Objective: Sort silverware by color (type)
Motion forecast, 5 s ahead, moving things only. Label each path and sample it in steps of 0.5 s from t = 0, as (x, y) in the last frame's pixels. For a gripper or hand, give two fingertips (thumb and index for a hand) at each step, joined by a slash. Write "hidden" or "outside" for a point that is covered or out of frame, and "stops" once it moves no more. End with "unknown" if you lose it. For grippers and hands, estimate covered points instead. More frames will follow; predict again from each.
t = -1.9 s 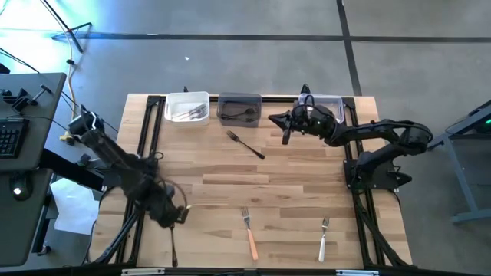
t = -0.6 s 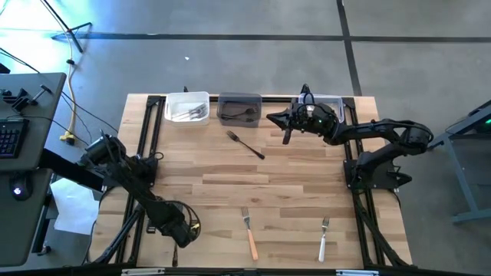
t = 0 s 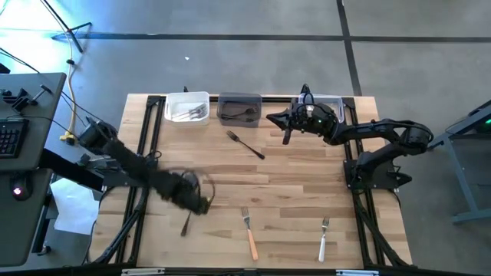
black fork: (189, 214) (213, 156) (225, 120) (234, 107) (231, 111) (226, 112) (235, 111) stops
dark gray plastic bin: (239, 110) (239, 110) (239, 110) (239, 110) (233, 111) (228, 111) (237, 111) stops
hand on the left: outside outside outside outside (195, 271)/(198, 259) (196, 270)/(199, 258) (210, 267)/(216, 252) (211, 264)/(218, 249) (212, 264)/(218, 250) (214, 263)/(221, 249) (217, 259)/(227, 245)
robot's left gripper: (192, 207)/(193, 207) (216, 150)/(216, 150) (229, 102)/(229, 102) (241, 93)/(241, 93) (236, 106)/(236, 106) (232, 104)/(232, 104) (246, 106)/(246, 106) (243, 100)/(243, 100) (240, 105)/(240, 105) (243, 103)/(243, 103) (246, 102)/(246, 102)
robot's right gripper: (267, 116)/(267, 116) (267, 119)/(267, 119) (267, 117)/(267, 117) (270, 112)/(270, 112) (275, 105)/(275, 105) (277, 103)/(277, 103) (278, 100)/(278, 100) stops

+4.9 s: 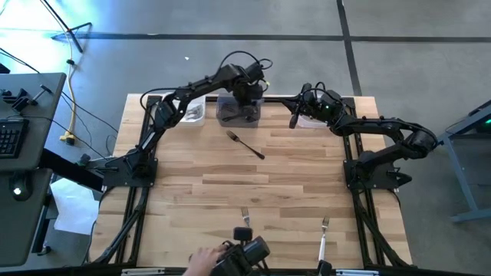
hand on the left: (217, 260)/(226, 246) (217, 255)/(229, 243) (216, 258)/(226, 245) (215, 259)/(225, 244) (208, 265)/(215, 252) (199, 274)/(204, 268) outside outside outside outside outside
robot's left gripper: (247, 103)/(247, 103) (245, 105)/(245, 105) (240, 112)/(240, 112) (240, 110)/(239, 112) (239, 106)/(239, 107) (233, 112)/(233, 113) (225, 124)/(225, 124) stops
robot's right gripper: (279, 98)/(279, 98) (279, 99)/(279, 99) (279, 99)/(279, 99) (279, 99)/(279, 99) (279, 99)/(279, 99) (283, 99)/(283, 99) (288, 125)/(288, 125) (313, 174)/(313, 174) (323, 219)/(330, 218) (322, 237)/(330, 236) (320, 235)/(324, 234)

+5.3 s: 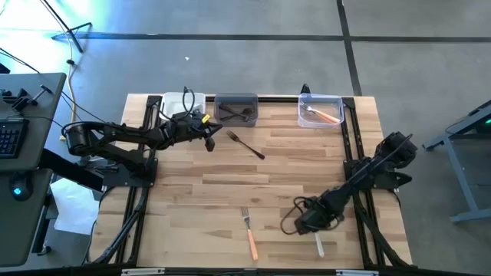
white-handled fork: (316, 235) (281, 194) (245, 154) (210, 113) (209, 118) (208, 123) (207, 126) stops
robot's left gripper: (223, 126)/(223, 127) (208, 117)/(208, 117) (196, 113)/(196, 113) (188, 112)/(188, 112) (189, 116)/(189, 116) (190, 121)/(190, 121) (197, 136)/(197, 137) (199, 132)/(205, 137) (198, 131)/(206, 136) (198, 133)/(206, 137) (202, 137)/(204, 138)
robot's right gripper: (314, 227)/(315, 227) (275, 173)/(276, 173) (229, 111)/(229, 111) (201, 99)/(202, 99) (195, 105)/(195, 105) (214, 119)/(214, 119) (244, 122)/(244, 122) (266, 113)/(266, 113) stops

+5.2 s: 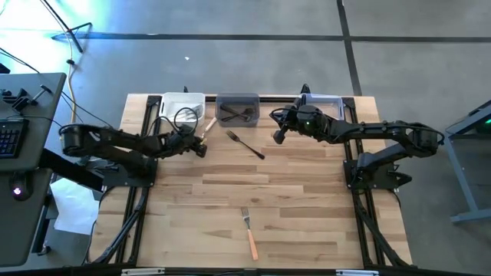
black fork: (245, 145) (245, 145) (245, 145) (245, 145) (245, 145) (245, 145) (245, 145) (245, 145) (246, 145) (247, 143) (241, 132)
white-handled fork: (206, 131) (200, 122) (193, 112) (190, 109) stops
robot's left gripper: (200, 139)/(203, 141) (191, 126)/(194, 127) (181, 114)/(184, 116) (182, 113)/(185, 115) (180, 111)/(185, 116) (183, 104)/(187, 107) (198, 112)/(199, 114) (197, 117)/(198, 119) stops
robot's right gripper: (270, 114)/(270, 114) (270, 115)/(270, 115) (270, 115)/(270, 115) (270, 116)/(270, 116) (269, 116)/(269, 116) (265, 124)/(265, 124) (254, 138)/(256, 133) (241, 143)/(245, 136) (239, 145)/(243, 139) (243, 141)/(244, 140) (233, 135)/(233, 135)

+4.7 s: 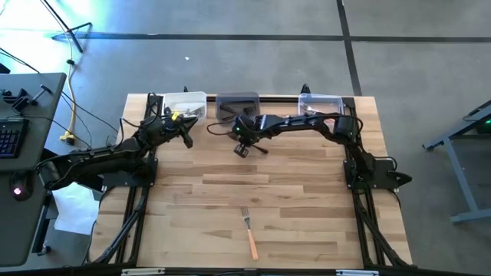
black fork: (247, 142) (236, 125) (238, 118) (240, 112) stops
robot's right gripper: (242, 141)/(242, 141) (229, 123)/(230, 122) (233, 100)/(233, 99) (234, 104)/(234, 104) (234, 106)/(234, 106) (234, 108)/(236, 105) (241, 104)/(242, 102) (243, 112)/(243, 111) (244, 113)/(244, 113) (238, 125)/(238, 125) (236, 177)/(236, 177)

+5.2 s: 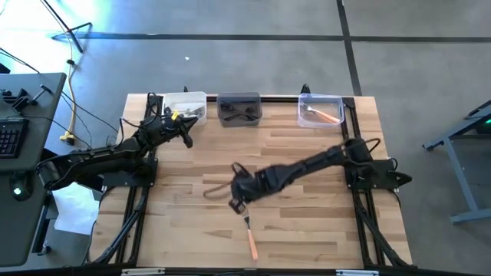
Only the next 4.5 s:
orange-handled fork: (250, 234) (250, 234) (251, 233) (253, 228) (258, 224) (263, 220) (265, 190) (290, 149) (320, 108) (319, 113)
robot's right gripper: (242, 195)/(242, 195) (255, 224)/(257, 223) (250, 227)/(256, 224) (252, 221)/(258, 218) (257, 213)/(262, 210) (260, 216)/(263, 213) (262, 195)/(263, 195) (291, 118)/(291, 118) (316, 106)/(316, 105) (312, 110)/(312, 110)

